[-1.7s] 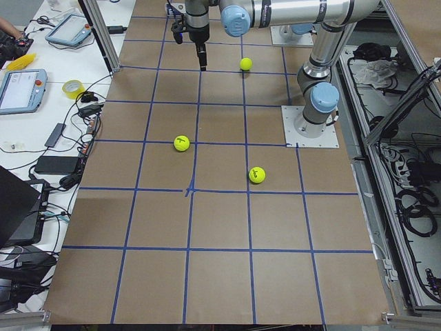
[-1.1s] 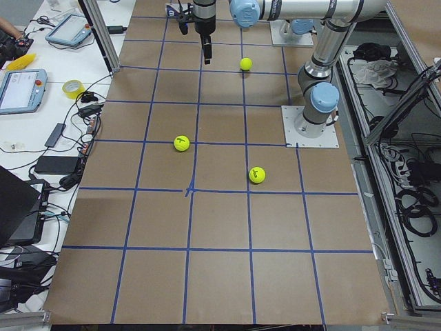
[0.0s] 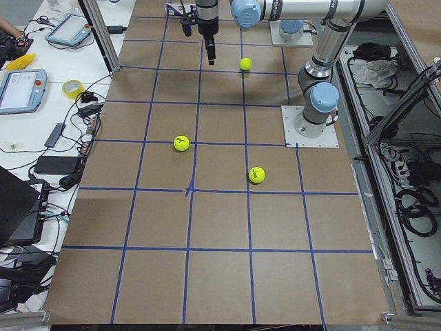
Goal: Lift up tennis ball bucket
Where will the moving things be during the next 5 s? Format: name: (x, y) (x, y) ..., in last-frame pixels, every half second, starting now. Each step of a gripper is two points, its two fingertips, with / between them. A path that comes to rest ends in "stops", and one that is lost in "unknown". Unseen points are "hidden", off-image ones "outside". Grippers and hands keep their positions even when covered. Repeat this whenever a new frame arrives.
clear tennis ball can: (181, 10) (181, 10) (181, 10) (181, 10) (181, 8) (181, 6) (181, 4) (181, 3) (182, 13) (183, 31) (185, 48)
robot's right gripper: outside outside (165, 10)/(167, 2) (166, 17)/(168, 9) (166, 17)/(168, 10) (168, 15)/(170, 8) (169, 6)/outside (170, 9)/(167, 2) (175, 25)/(168, 18) (181, 45)/(170, 40) (191, 67)/(178, 63)

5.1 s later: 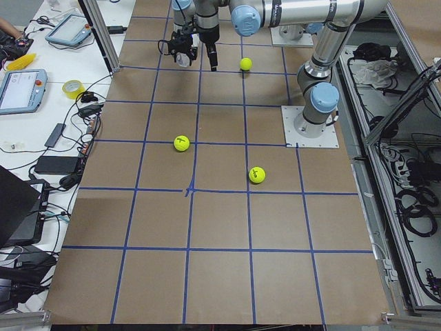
clear tennis ball can: (185, 52) (187, 60) (189, 68) (190, 72) (191, 73) (191, 75) (191, 75) (191, 75) (191, 75) (190, 74) (186, 73)
robot's left gripper: (214, 72)/(210, 57) (214, 71)/(210, 57) (214, 72)/(210, 57) (214, 72)/(210, 58) (212, 72)/(209, 58) (204, 76)/(200, 61) (191, 77)/(188, 60) (184, 84)/(182, 66) (188, 83)/(186, 67) (189, 81)/(187, 69) (180, 67)/(180, 64)
robot's right gripper: (193, 70)/(179, 67) (195, 80)/(181, 78) (197, 83)/(183, 82) (197, 84)/(181, 82) (189, 70)/(173, 66) (181, 32)/(168, 27) outside outside outside outside outside

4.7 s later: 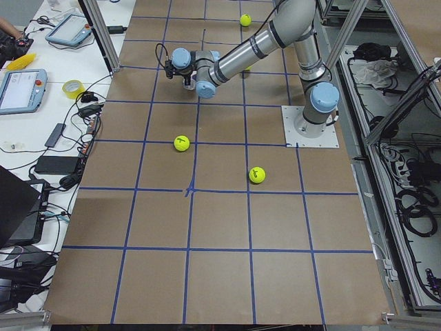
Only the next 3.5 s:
clear tennis ball can: (190, 74) (183, 73) (176, 72) (171, 71) (174, 73) stops
robot's left gripper: (187, 76)/(186, 68) (176, 63)/(176, 61) (169, 58)/(169, 57) (168, 59)/(168, 59) (171, 62)/(171, 61) (173, 62)/(173, 58) (172, 46)/(173, 34) (177, 42)/(176, 29)

